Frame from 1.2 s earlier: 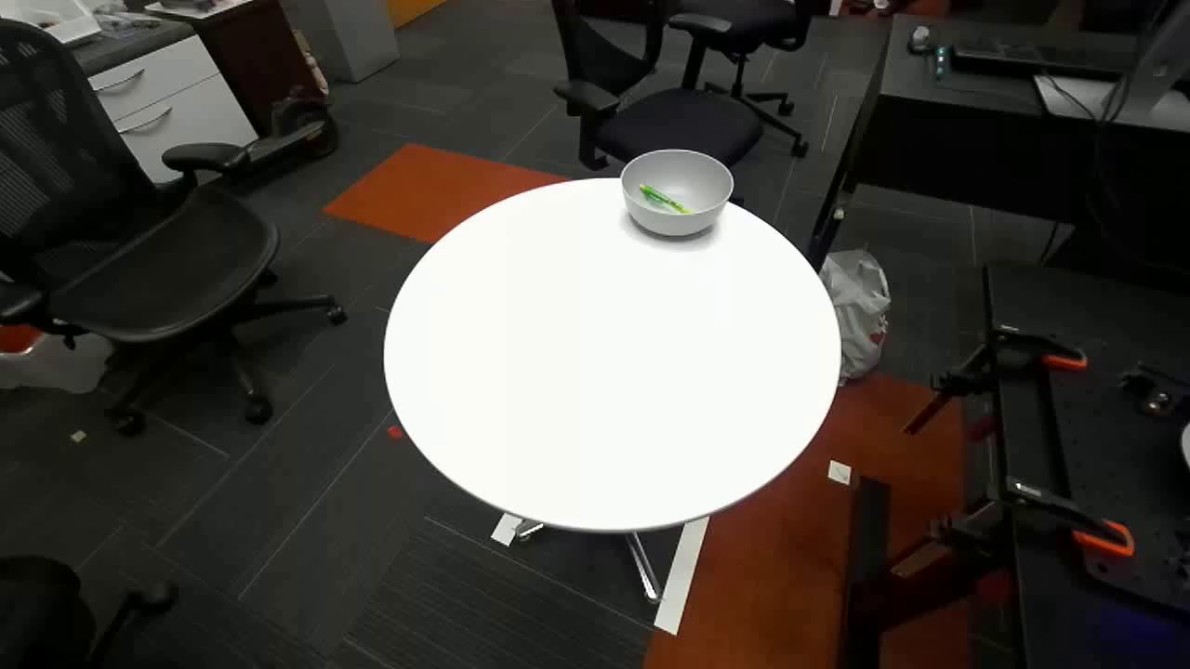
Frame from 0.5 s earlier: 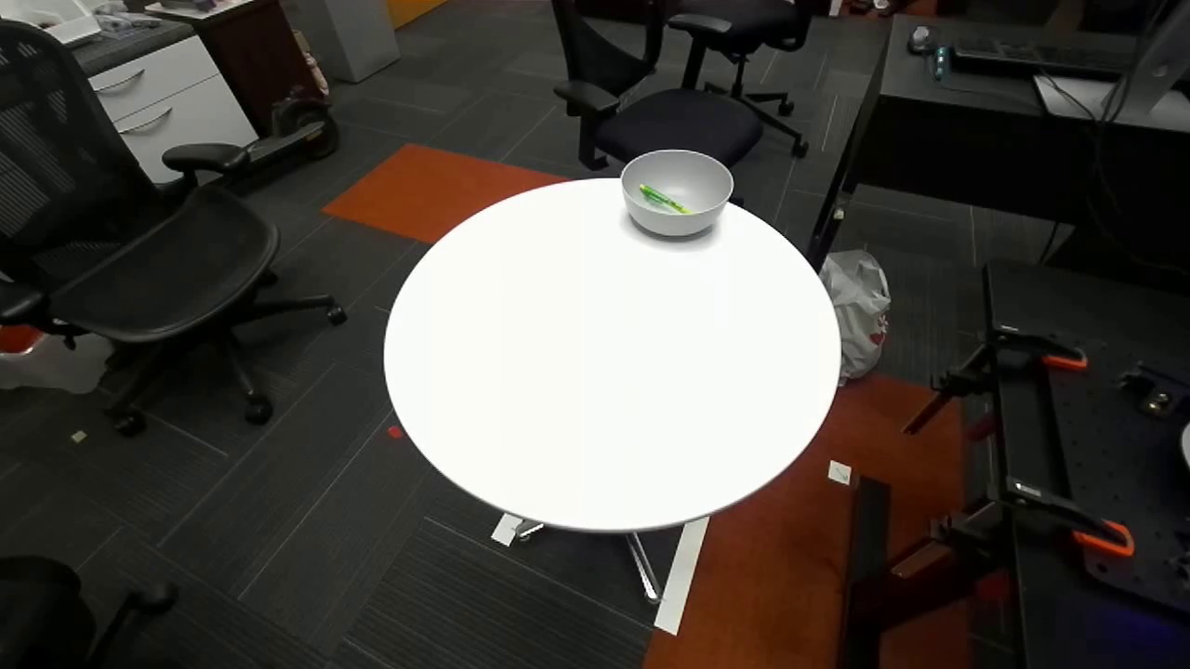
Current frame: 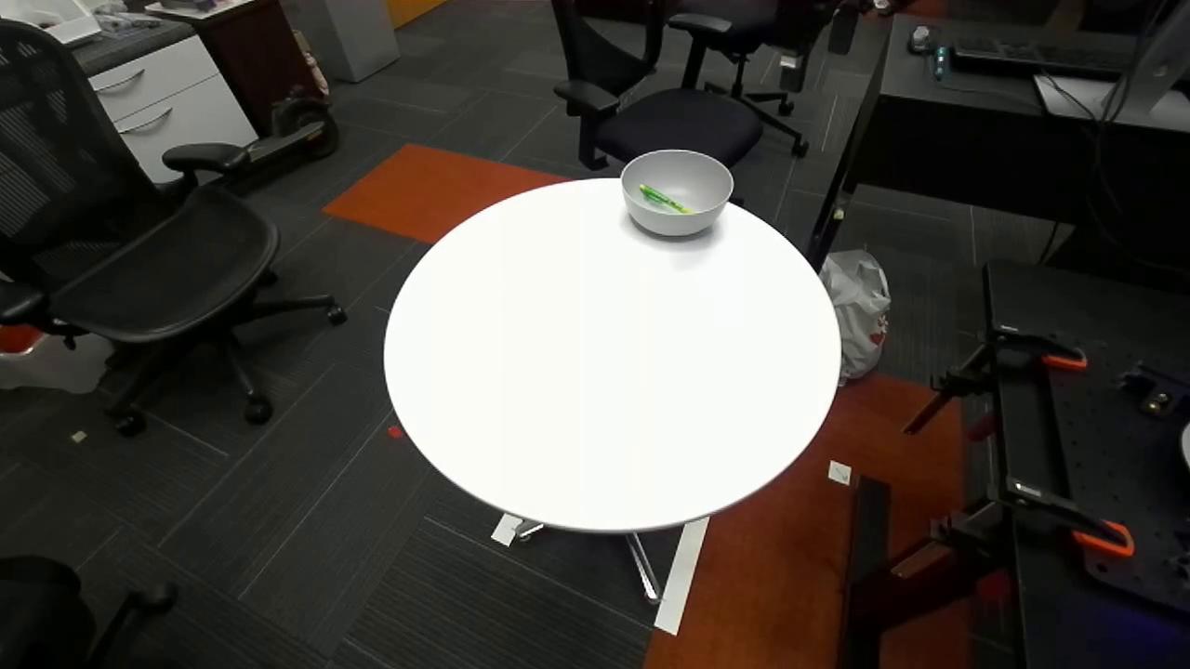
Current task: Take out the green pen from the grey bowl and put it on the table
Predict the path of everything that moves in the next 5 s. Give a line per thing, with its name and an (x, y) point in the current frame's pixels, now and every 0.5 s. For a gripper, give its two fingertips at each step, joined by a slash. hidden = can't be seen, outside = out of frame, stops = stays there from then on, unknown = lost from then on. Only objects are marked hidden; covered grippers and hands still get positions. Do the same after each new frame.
green pen: (664, 199) (664, 199) (664, 199) (664, 199) (664, 199) (663, 199) (662, 199) (665, 190) (656, 140) (637, 130) (620, 198)
gripper: (835, 51)/(793, 86) (763, 98)/(716, 127) (722, 115)/(676, 140) (704, 138)/(660, 163) (695, 162)/(653, 187) (691, 180)/(652, 205) (673, 195)/(656, 206) (661, 190)/(655, 194) (649, 125)/(642, 128) (623, 82)/(616, 87) (584, 160)/(577, 166)

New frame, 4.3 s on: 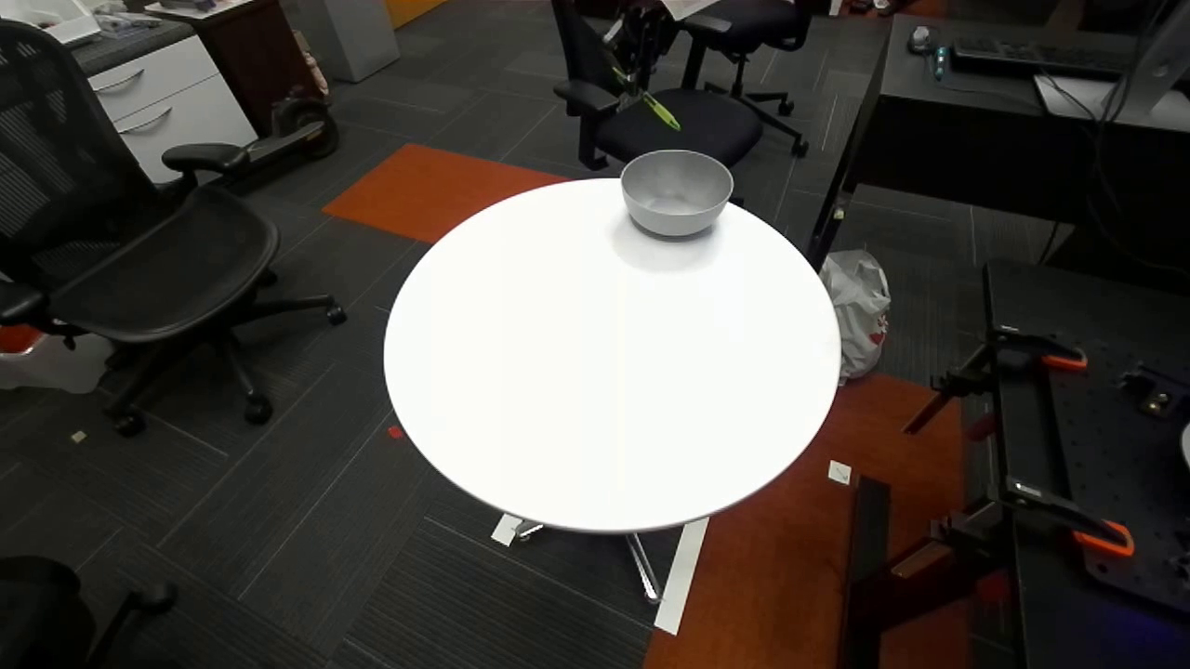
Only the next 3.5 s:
green pen: (645, 98) (628, 167) (611, 235) (615, 293) (620, 327) (613, 345) stops
gripper: (639, 87)/(632, 91) (599, 113)/(592, 118) (577, 216)/(571, 223) (597, 283)/(591, 292) (607, 311)/(601, 318) (600, 283)/(576, 312) (591, 228)/(548, 272) unknown

